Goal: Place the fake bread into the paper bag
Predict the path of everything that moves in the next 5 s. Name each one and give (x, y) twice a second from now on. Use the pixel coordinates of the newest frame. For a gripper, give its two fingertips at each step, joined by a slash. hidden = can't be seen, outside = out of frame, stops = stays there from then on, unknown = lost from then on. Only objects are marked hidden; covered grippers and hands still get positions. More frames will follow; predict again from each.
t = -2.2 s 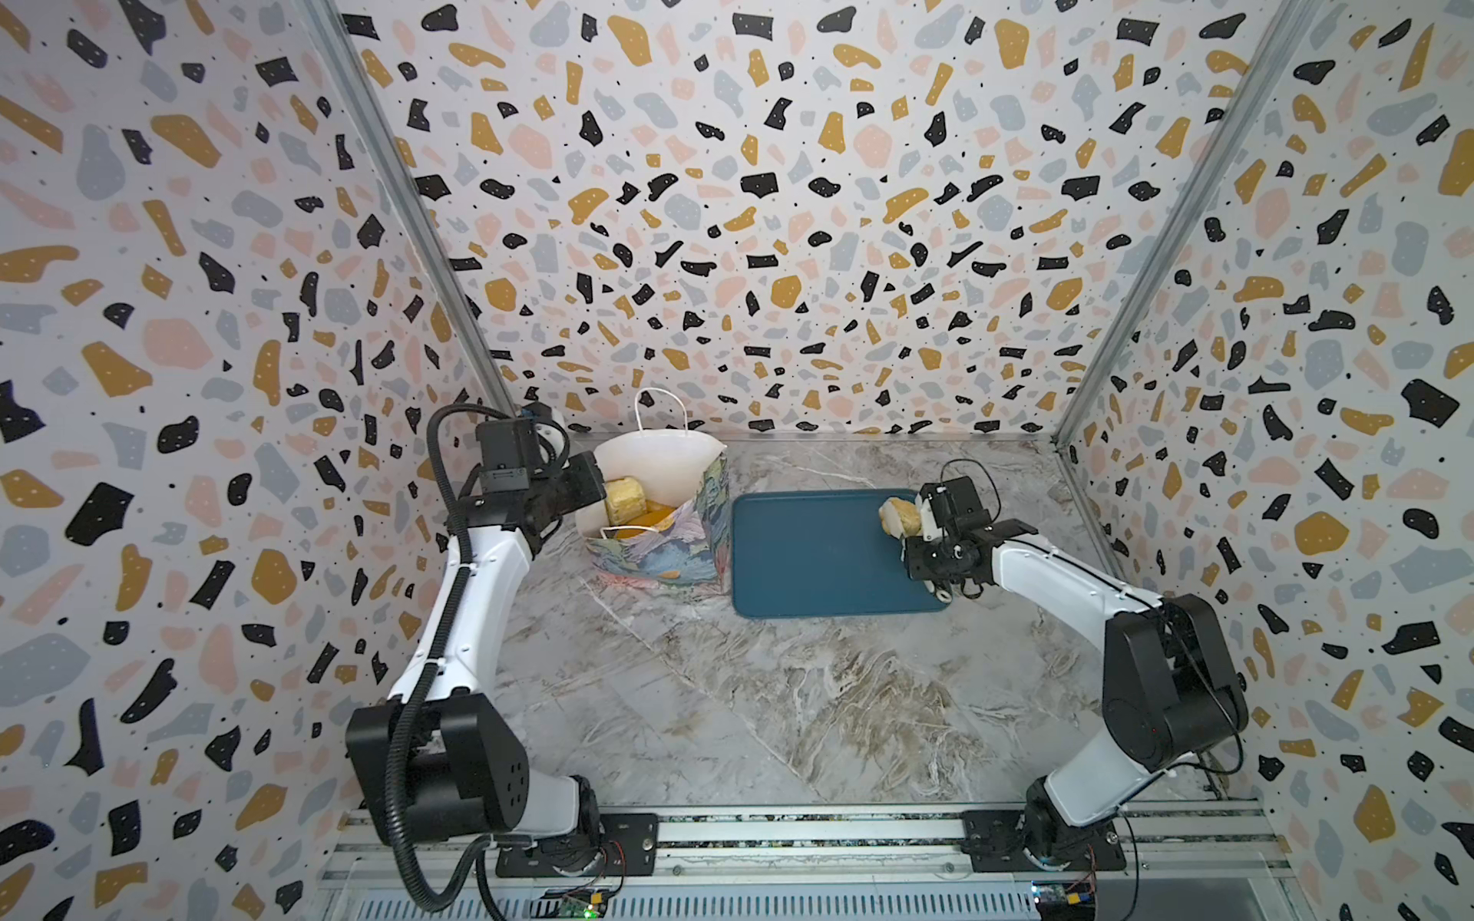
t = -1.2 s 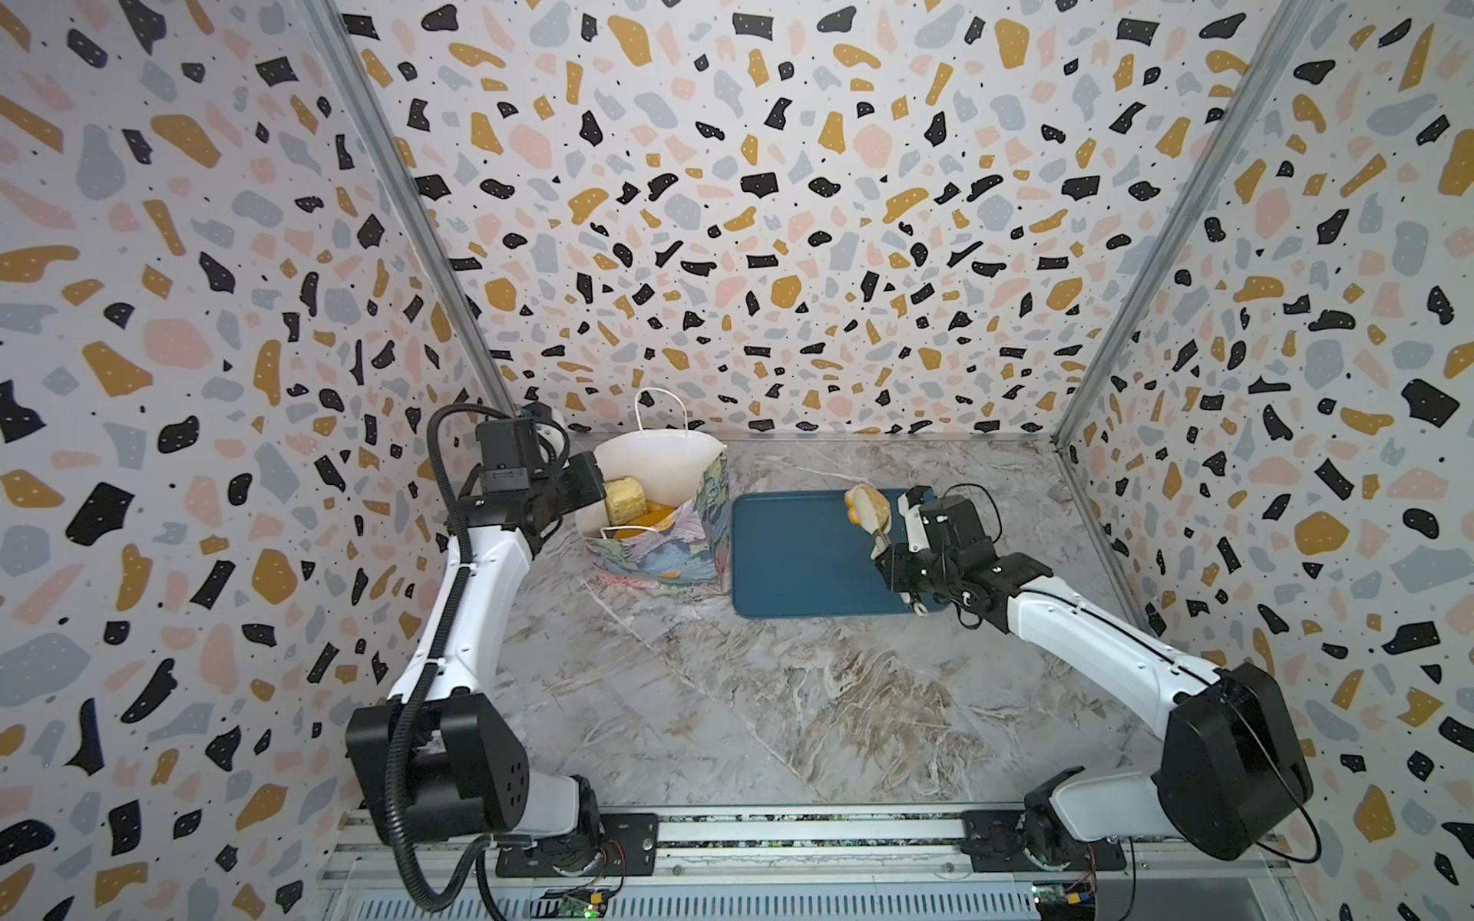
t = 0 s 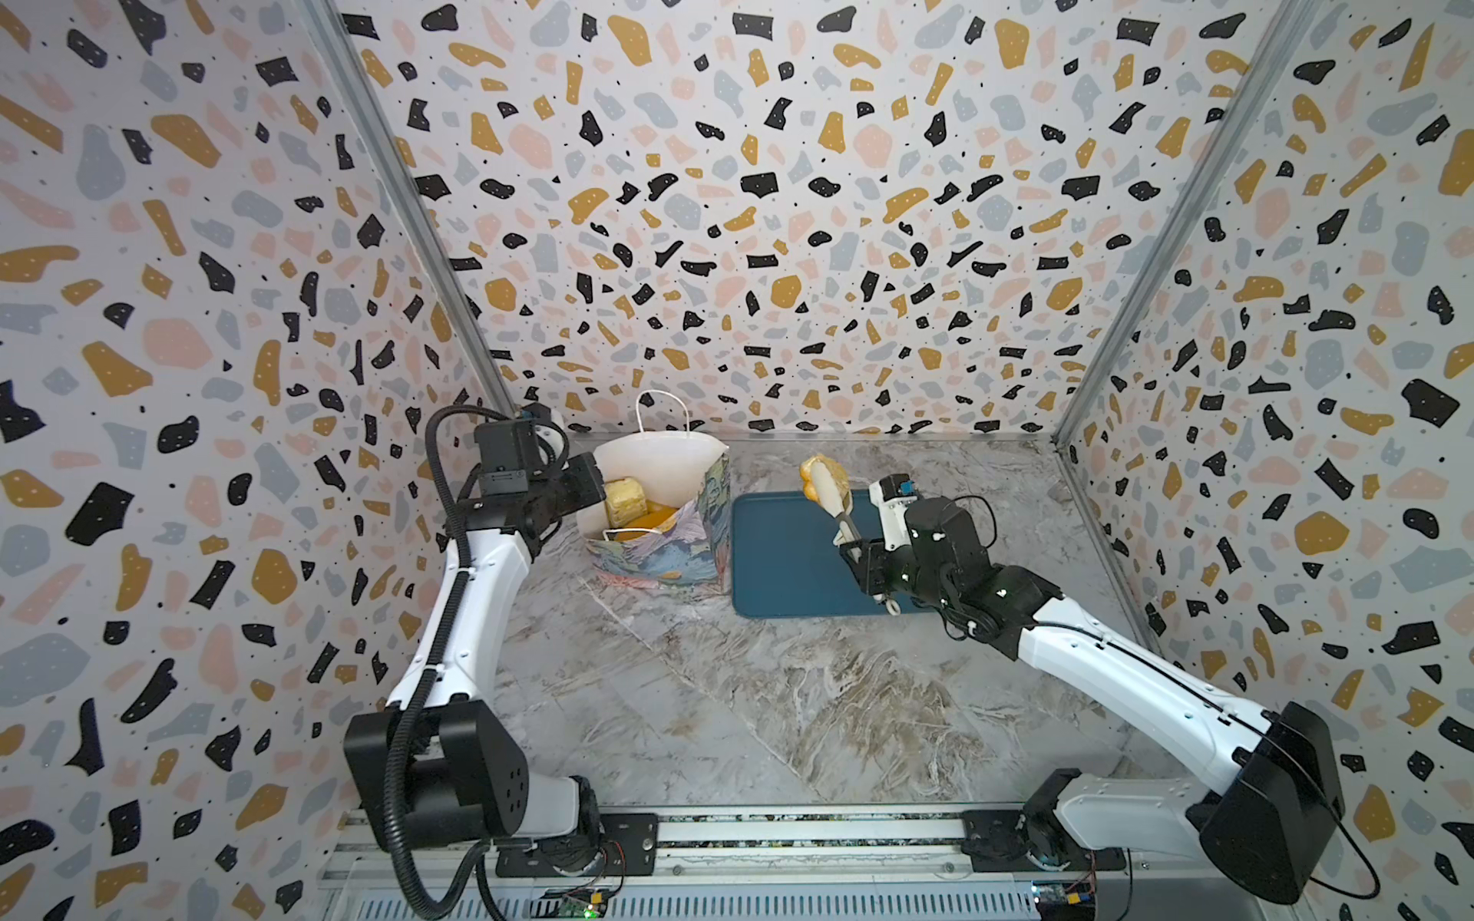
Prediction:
fake bread roll: (825, 484) (791, 471) (752, 460) (709, 454) (659, 463) (647, 486) (649, 500) (650, 513) (663, 502) stops
white-tipped metal tongs: (854, 534) (824, 523) (789, 511) (751, 500) (700, 500) (684, 504) (715, 499) (756, 497) (826, 494) (899, 494) (965, 498)
robot's left gripper: (604, 473)/(604, 473) (604, 473)/(604, 473) (604, 473)/(604, 473) (604, 473)/(604, 473) (604, 473)/(604, 473) (604, 473)/(604, 473) (604, 473)/(604, 473) (602, 472)/(602, 471) (585, 463)/(600, 455) (550, 448)/(579, 432) (483, 478)/(537, 445)
robot's right gripper: (841, 550)/(855, 548) (815, 538)/(830, 535) (779, 530)/(794, 526) (740, 525)/(755, 520) (696, 527)/(712, 519) (675, 533)/(702, 520) (683, 530)/(713, 515) (741, 525)/(771, 510) (814, 514)/(843, 504) (878, 512)/(908, 506) (944, 508)/(975, 507)

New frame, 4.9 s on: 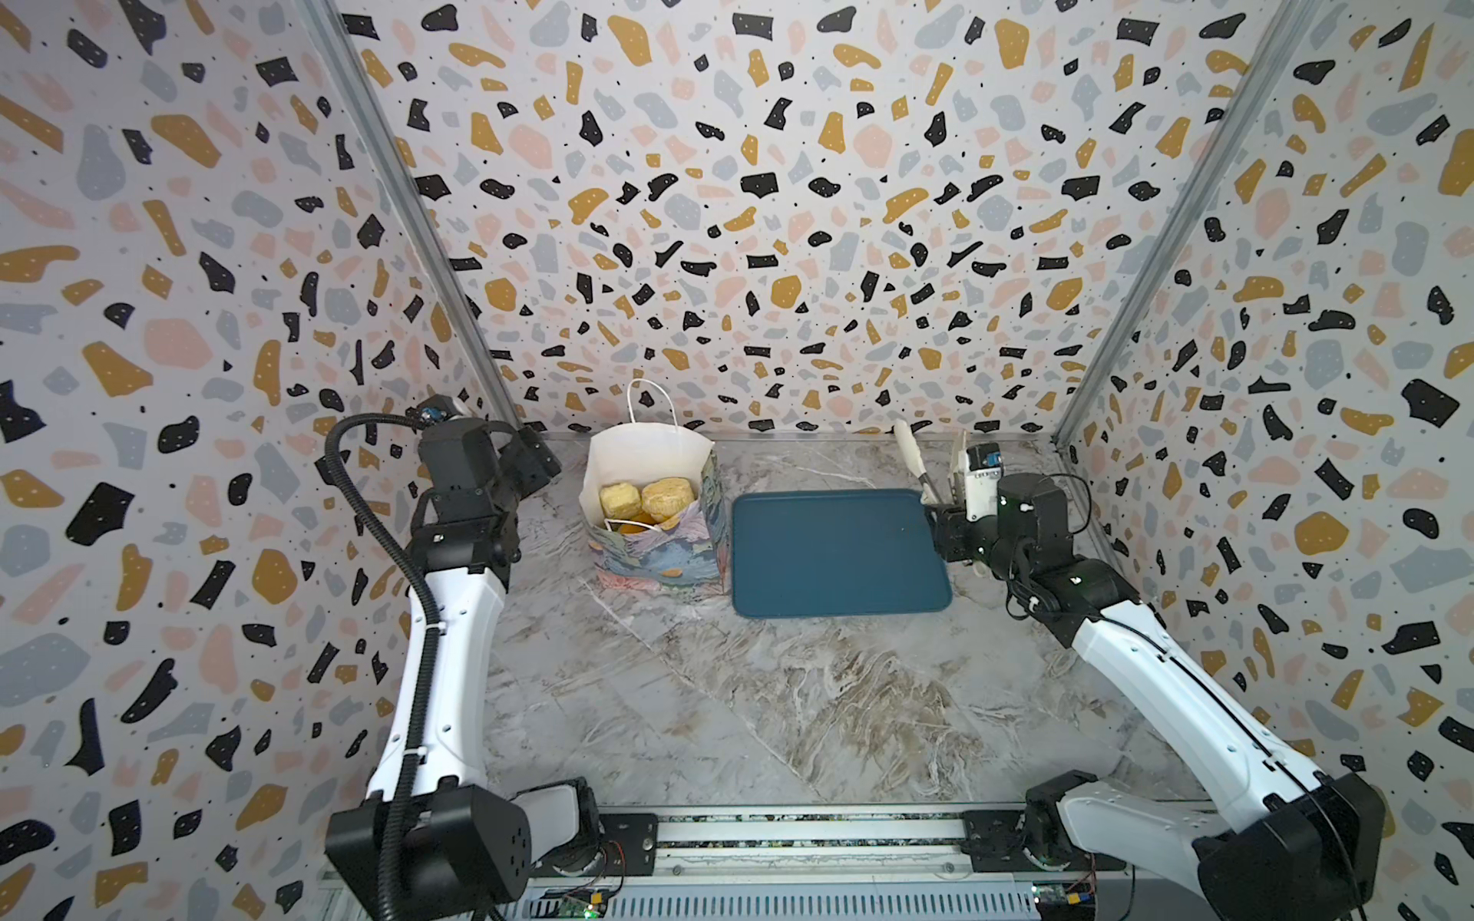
white-tipped metal tongs: (958, 495) (993, 509) (993, 527) (991, 539) stops
robot's left gripper: (493, 467)/(543, 437) (470, 531)/(526, 491) (465, 538)/(520, 497) (471, 549)/(524, 506) (472, 559)/(524, 515) (472, 558)/(523, 514) (479, 580)/(528, 535) (490, 645)/(534, 596) (493, 627)/(542, 585) (513, 608)/(568, 574) (526, 599)/(584, 571)
robot's right gripper: (929, 509)/(960, 506) (974, 523)/(1005, 525) (982, 537)/(1012, 538) (978, 550)/(1009, 551) (974, 548)/(1011, 551) (968, 539)/(1019, 546) (983, 528)/(1037, 538) (986, 547)/(1040, 560) (984, 556)/(1037, 569) (986, 570)/(1040, 582) (992, 564)/(1047, 576)

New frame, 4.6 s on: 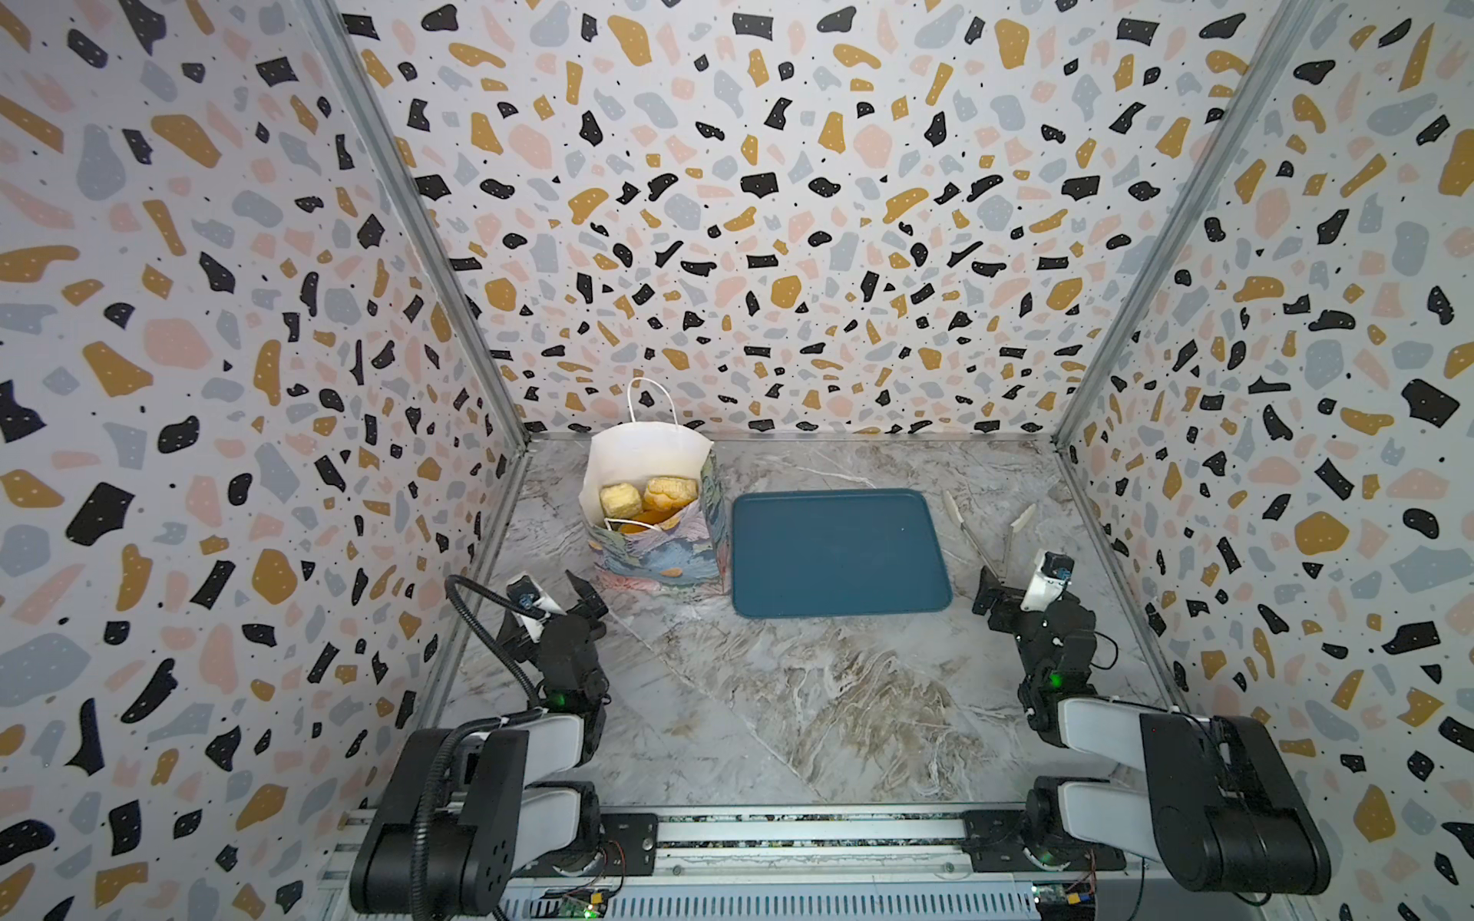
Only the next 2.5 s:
robot's left gripper: (516, 606)/(572, 573) (531, 595)/(589, 569) stops
robot's right gripper: (988, 569)/(1042, 581) (995, 562)/(1050, 575) (985, 574)/(1041, 581) (963, 557)/(1019, 556) stops

